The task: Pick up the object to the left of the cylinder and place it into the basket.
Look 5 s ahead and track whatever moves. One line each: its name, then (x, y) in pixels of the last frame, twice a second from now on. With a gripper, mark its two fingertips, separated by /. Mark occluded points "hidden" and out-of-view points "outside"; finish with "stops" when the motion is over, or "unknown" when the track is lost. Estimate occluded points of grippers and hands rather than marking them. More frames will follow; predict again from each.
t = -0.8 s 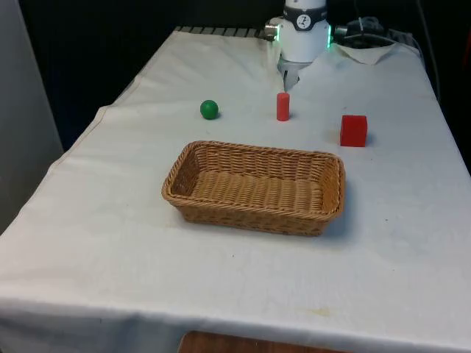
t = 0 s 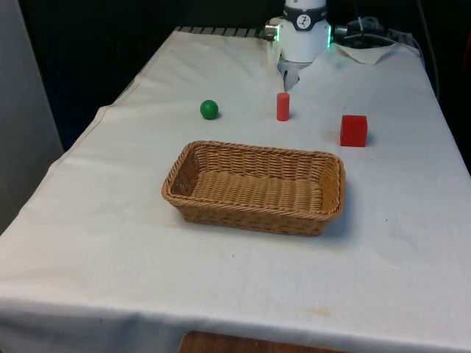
red cube: (354, 131) (354, 131) (354, 131) (354, 131) (354, 131) (354, 131) (354, 131) (352, 130) (352, 130) (348, 130) (346, 124)
black robot gripper: outside outside outside (345, 50)/(397, 51) (346, 68)/(397, 70) (338, 91)/(386, 94) (327, 113)/(374, 118) (321, 122)/(367, 127) (322, 125)/(367, 130) (327, 129)/(362, 134) (332, 125)/(361, 129)

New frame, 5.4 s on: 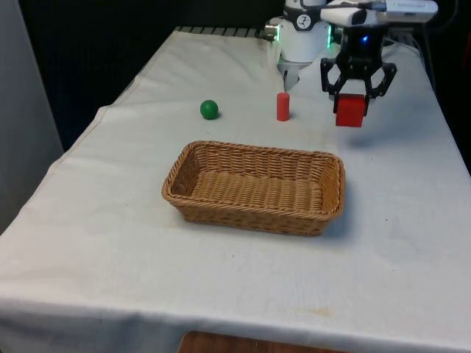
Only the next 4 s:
red cube: (350, 110) (345, 106) (339, 102) (323, 111) (298, 129) (270, 155) (256, 176) (254, 188) (254, 188)
black robot gripper: (335, 113)/(365, 115) (328, 108)/(360, 111) (321, 104)/(355, 108) (305, 113)/(341, 117) (279, 131)/(316, 136) (252, 156)/(288, 162) (236, 174)/(275, 181) (229, 179)/(277, 187) (226, 173)/(280, 181)

